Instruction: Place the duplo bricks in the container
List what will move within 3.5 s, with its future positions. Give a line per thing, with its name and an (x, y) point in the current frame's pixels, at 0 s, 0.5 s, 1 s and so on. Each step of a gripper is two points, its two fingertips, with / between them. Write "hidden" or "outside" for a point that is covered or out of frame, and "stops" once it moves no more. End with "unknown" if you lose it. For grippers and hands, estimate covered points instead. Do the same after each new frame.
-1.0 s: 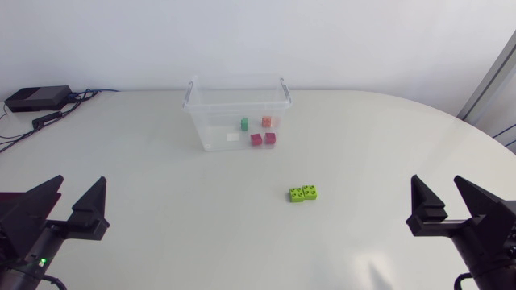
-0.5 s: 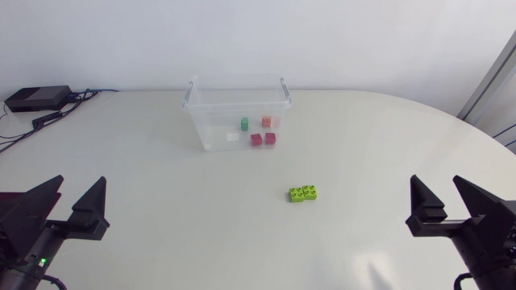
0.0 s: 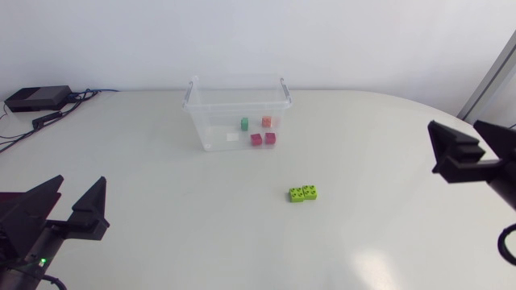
lime green duplo brick: (310, 193) (310, 193) (310, 193) (310, 193) (310, 193) (310, 193) (302, 188) (294, 184)
robot's right gripper: (420, 126)/(468, 127) (357, 151)/(389, 152) (343, 203)/(361, 185) (318, 193)/(322, 168) (308, 201)/(308, 178) (308, 202)/(307, 190) (302, 189)/(301, 179) (294, 196)/(293, 186)

